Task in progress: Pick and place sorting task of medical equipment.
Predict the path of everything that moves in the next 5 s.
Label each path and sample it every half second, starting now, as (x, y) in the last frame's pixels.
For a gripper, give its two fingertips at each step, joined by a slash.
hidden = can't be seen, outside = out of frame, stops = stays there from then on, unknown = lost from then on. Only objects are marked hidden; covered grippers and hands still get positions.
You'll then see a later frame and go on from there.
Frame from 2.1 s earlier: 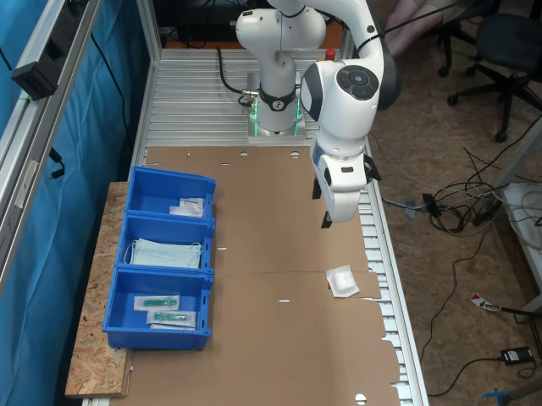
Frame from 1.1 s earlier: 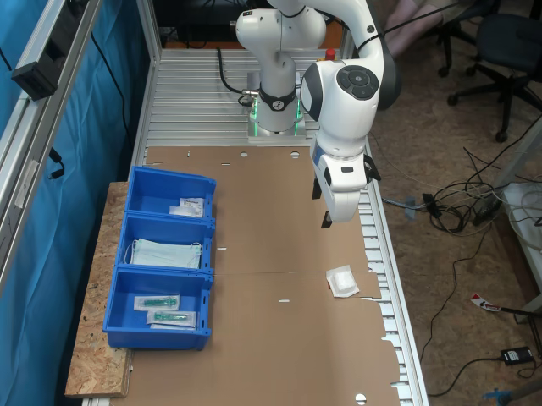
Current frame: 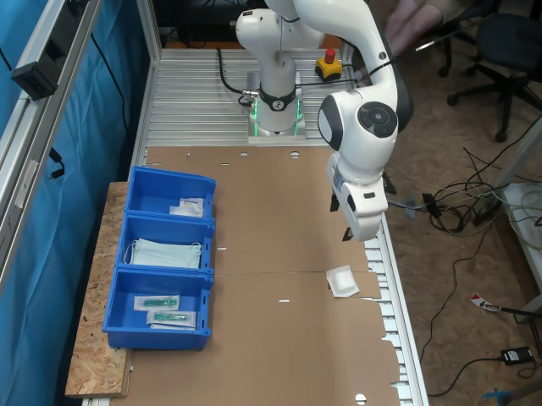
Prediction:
gripper: (345, 239)/(333, 211) (352, 261)/(340, 233) (356, 275)/(344, 249) (357, 287)/(345, 262) (351, 295)/(340, 269) (343, 296)/(333, 270) (340, 295)/(330, 269) stops

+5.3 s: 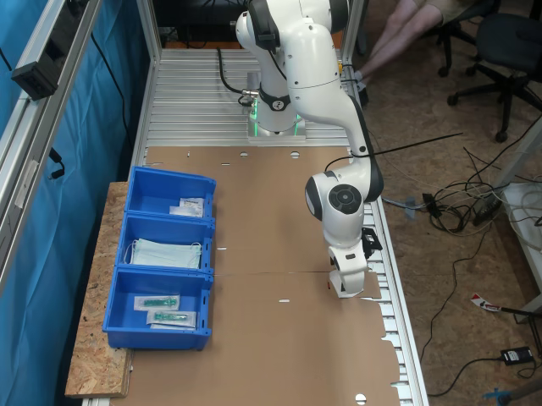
gripper: (344, 290)/(334, 265) (346, 290)/(336, 265) (347, 290)/(337, 265) (353, 291)/(342, 265) (355, 290)/(344, 265) (353, 289)/(342, 265) (353, 289)/(342, 265) (353, 289)/(342, 265) (353, 289)/(342, 265) (351, 283)/(346, 271) (350, 280)/(348, 276)

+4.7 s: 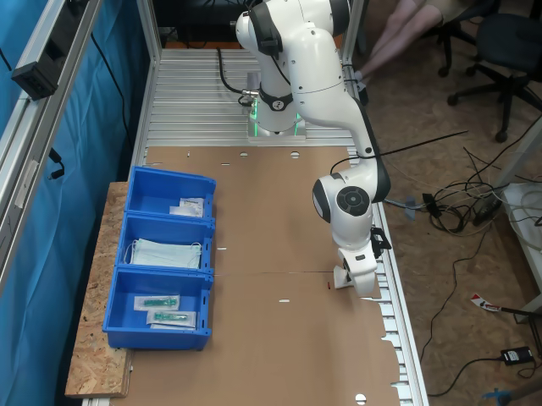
white gauze packet: (346, 277) (344, 277) (290, 254) (235, 227) (182, 184) (174, 173) (175, 173) stops
gripper: (350, 281)/(347, 275) (349, 281)/(347, 277) (315, 273)/(314, 268) (235, 230)/(236, 225) (182, 187)/(185, 183) (174, 175)/(177, 171) (175, 175)/(179, 171) (177, 175)/(181, 171) stops

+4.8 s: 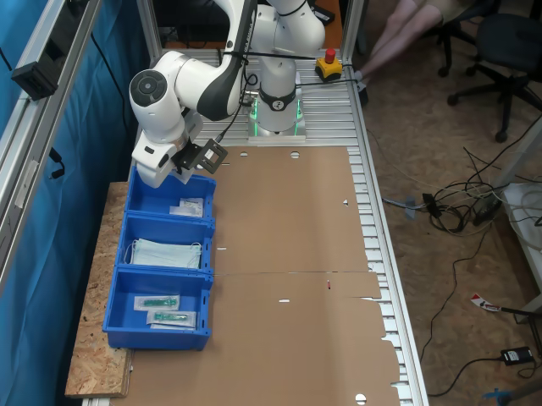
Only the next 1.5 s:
white gauze packet: (179, 173) (179, 173) (192, 201) (192, 201)
gripper: (180, 174)/(184, 169) (180, 174)/(183, 170) (175, 181)/(188, 163) (179, 188)/(196, 164)

